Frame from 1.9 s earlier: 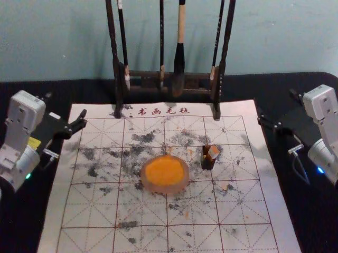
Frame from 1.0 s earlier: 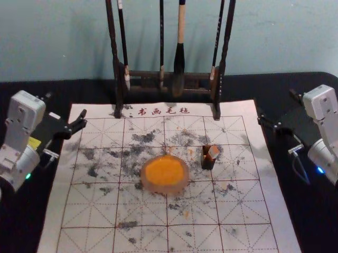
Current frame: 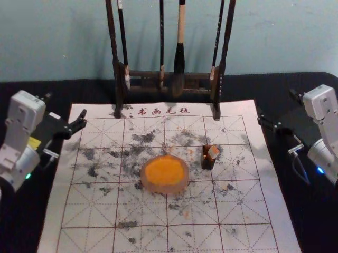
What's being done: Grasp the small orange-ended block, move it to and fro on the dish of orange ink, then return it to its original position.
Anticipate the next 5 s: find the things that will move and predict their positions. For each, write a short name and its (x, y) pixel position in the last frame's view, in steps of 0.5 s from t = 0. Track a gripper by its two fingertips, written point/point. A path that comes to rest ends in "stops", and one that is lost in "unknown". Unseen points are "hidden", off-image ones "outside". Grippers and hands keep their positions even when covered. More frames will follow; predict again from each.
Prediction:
small orange block: (211, 155) (211, 155) (211, 155) (211, 155) (211, 155) (211, 155) (211, 155) (211, 155) (211, 155) (212, 154) (212, 143)
robot's right gripper: (259, 108)/(290, 90) (253, 119)/(283, 102) (232, 158)/(258, 138) (211, 169)/(236, 148) (199, 161)/(225, 142) (198, 159)/(224, 140) (199, 159)/(224, 140) (204, 154)/(218, 144) (211, 151)/(214, 149) (211, 151)/(214, 148) (213, 136)/(217, 133)

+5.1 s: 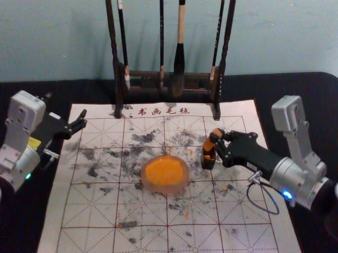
small orange block: (212, 140) (196, 131) (175, 140) (169, 146) (167, 151) (165, 153) (166, 153) (170, 152) (169, 161) (163, 165) (159, 160)
robot's right gripper: (213, 133)/(216, 130) (198, 121)/(201, 118) (172, 133)/(174, 129) (163, 144)/(165, 141) (163, 145)/(165, 141) (162, 145)/(164, 142) (163, 146)/(165, 143) (167, 145)/(169, 142) (166, 155)/(168, 151) (159, 159)/(161, 156) (155, 153)/(157, 150)

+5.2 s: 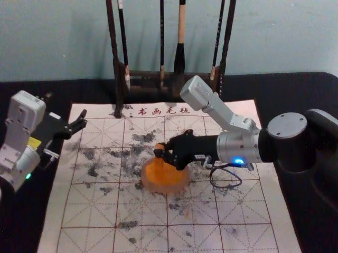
small orange block: (159, 157) (168, 155) (171, 159) (167, 165) (159, 164) (158, 157) (162, 155) (166, 157) (169, 160) (164, 167) (159, 165)
robot's right gripper: (156, 150)/(158, 147) (165, 147)/(167, 144) (168, 150)/(170, 146) (165, 160)/(167, 156) (155, 158)/(157, 155) (153, 150)/(154, 147) (161, 144)/(163, 141) (165, 147)/(167, 144) (166, 153)/(168, 149) (160, 161)/(162, 157) (155, 159)/(157, 155)

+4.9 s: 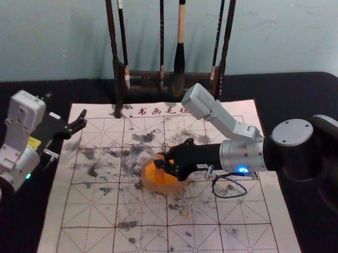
small orange block: (160, 167) (159, 159) (164, 154) (168, 147) (182, 137) (207, 136) (217, 140) (215, 142) (213, 143) (211, 149) (209, 152)
robot's right gripper: (156, 160)/(157, 156) (155, 152)/(156, 148) (162, 146)/(164, 143) (164, 142)/(166, 138) (176, 128)/(179, 125) (208, 127)/(211, 124) (218, 133)/(221, 131) (215, 134)/(218, 132) (210, 134)/(213, 131) (208, 141)/(211, 138) (207, 144)/(210, 142)

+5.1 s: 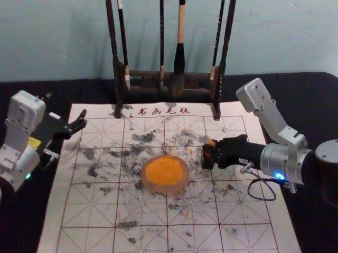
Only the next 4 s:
robot's right gripper: (207, 145)/(210, 142) (207, 144)/(210, 142) (201, 148)/(214, 137) (196, 152)/(219, 134) (210, 111)/(239, 92) (232, 125)/(263, 110) stops

